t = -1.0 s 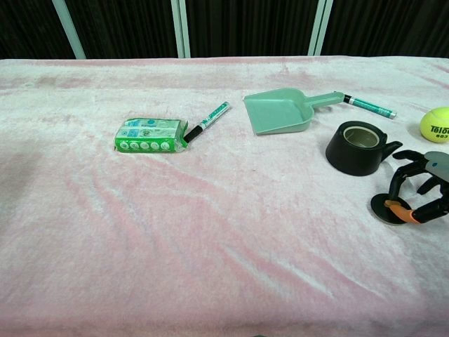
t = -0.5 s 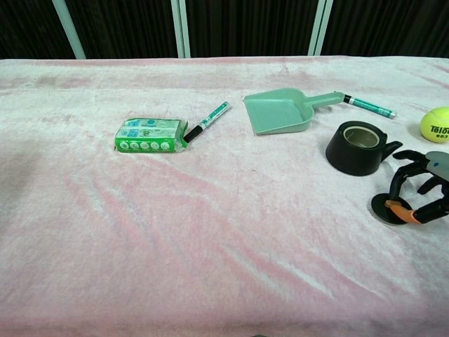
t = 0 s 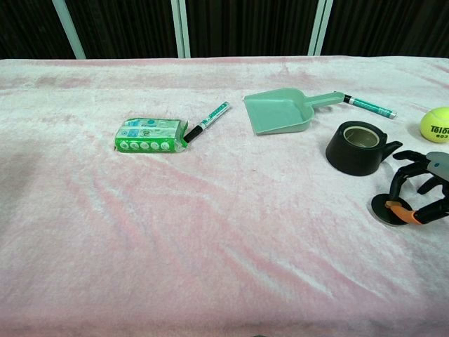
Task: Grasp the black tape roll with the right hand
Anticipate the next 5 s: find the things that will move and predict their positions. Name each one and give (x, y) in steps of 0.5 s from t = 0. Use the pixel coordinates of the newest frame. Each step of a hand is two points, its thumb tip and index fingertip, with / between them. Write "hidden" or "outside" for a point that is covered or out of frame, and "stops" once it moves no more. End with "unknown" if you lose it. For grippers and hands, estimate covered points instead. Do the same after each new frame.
black round teapot lid: (391, 209) (391, 209) (391, 194) (406, 135) (394, 99) (378, 108) (375, 123) (368, 127) (361, 130) (363, 133) (363, 135)
right robot hand: (393, 208)/(393, 200) (394, 208)/(393, 200) (393, 192)/(392, 185) (410, 130)/(409, 123) (396, 94)/(396, 88) (379, 103)/(379, 98) (376, 119)/(376, 113) (369, 123)/(369, 118) (361, 126)/(361, 120) (363, 129)/(364, 124) (363, 131)/(364, 126)

